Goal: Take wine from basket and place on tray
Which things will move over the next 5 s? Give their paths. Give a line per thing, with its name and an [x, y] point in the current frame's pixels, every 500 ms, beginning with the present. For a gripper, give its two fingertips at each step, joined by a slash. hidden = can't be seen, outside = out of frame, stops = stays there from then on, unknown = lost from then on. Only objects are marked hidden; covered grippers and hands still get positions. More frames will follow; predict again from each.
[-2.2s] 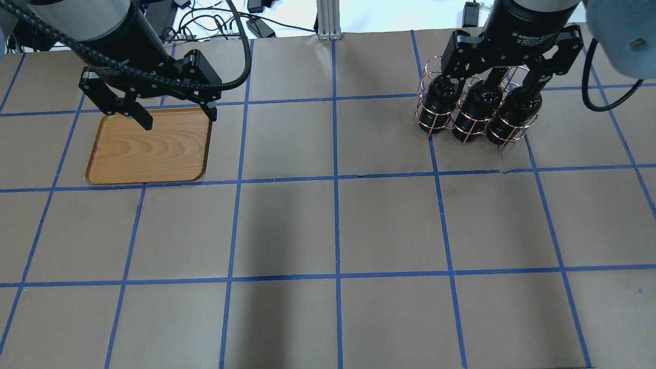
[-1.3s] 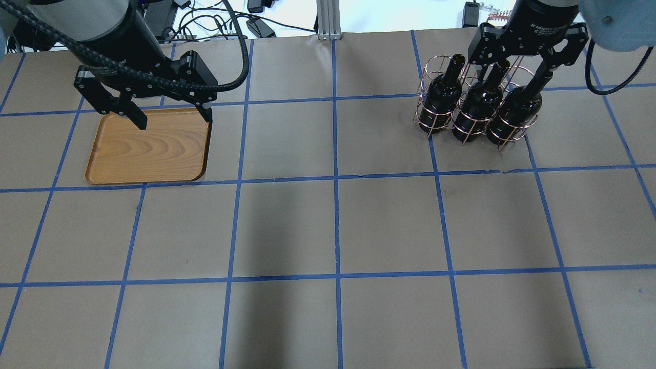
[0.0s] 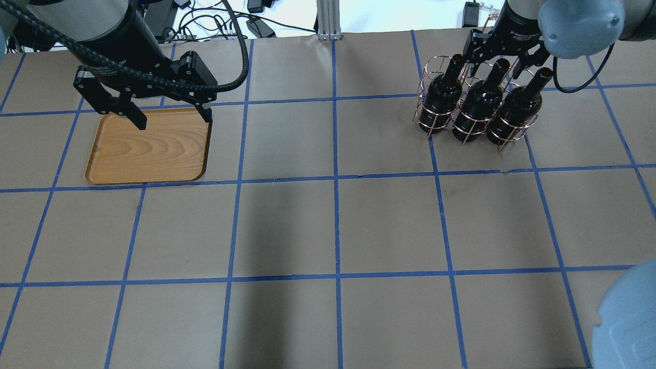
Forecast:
dark wine bottle: [479, 106] [479, 106] [479, 106] [479, 106] [492, 89] [488, 81] [425, 109] [358, 141] [322, 161] [312, 168] [312, 170]
robot's left gripper: [147, 125]/[207, 117] [147, 124]/[207, 117] [147, 125]/[207, 118] [148, 124]/[207, 117] [148, 124]/[207, 117] [147, 124]/[207, 117] [147, 124]/[207, 116] [123, 116]/[182, 106] [104, 112]/[163, 102] stops
robot's right gripper: [481, 69]/[522, 72] [486, 71]/[522, 74] [490, 76]/[517, 78] [496, 77]/[511, 79] [503, 55]/[520, 57] [528, 36]/[549, 38] [449, 66]/[471, 68] [351, 113]/[369, 115] [310, 139]/[326, 141] [307, 147]/[323, 149] [302, 128]/[345, 131]

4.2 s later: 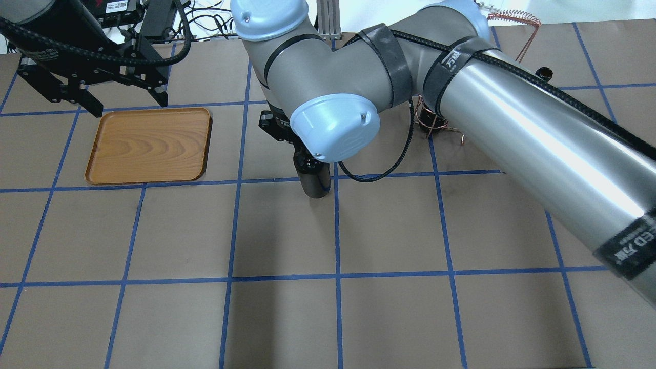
dark wine bottle: [313, 167] [312, 169] [312, 171] [312, 172] [312, 172] [312, 172] [312, 172] [309, 170] [274, 150] [193, 125] [140, 114]
robot's left gripper: [103, 112]/[163, 102] [104, 114]/[163, 104] [107, 118]/[167, 108] [152, 123]/[209, 111] [230, 128]/[280, 118] [272, 142]/[319, 136] [285, 151]/[325, 147] [297, 153]/[313, 151] [262, 131]/[278, 130] [164, 102]/[179, 101] [104, 92]/[119, 91]
robot's right gripper: [307, 143]/[323, 145] [303, 146]/[328, 148] [330, 105]/[377, 107] [431, 74]/[487, 75] [450, 93]/[510, 93] [449, 101]/[509, 101] [448, 104]/[507, 104] stops

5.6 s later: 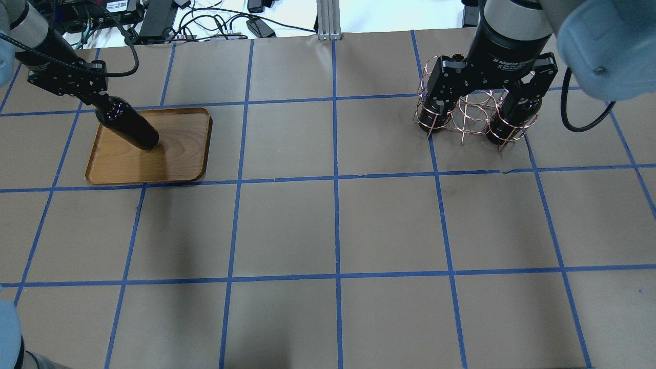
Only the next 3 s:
robot's left gripper: [90, 102]/[105, 100] [94, 106]/[109, 104] [85, 104]/[114, 103] [60, 101]/[104, 99] [72, 95]/[126, 85] [130, 95]/[188, 85] [134, 95]/[192, 86]
robot's right gripper: [447, 109]/[506, 109] [449, 95]/[509, 95] [453, 91]/[513, 86] [456, 92]/[518, 86] stops

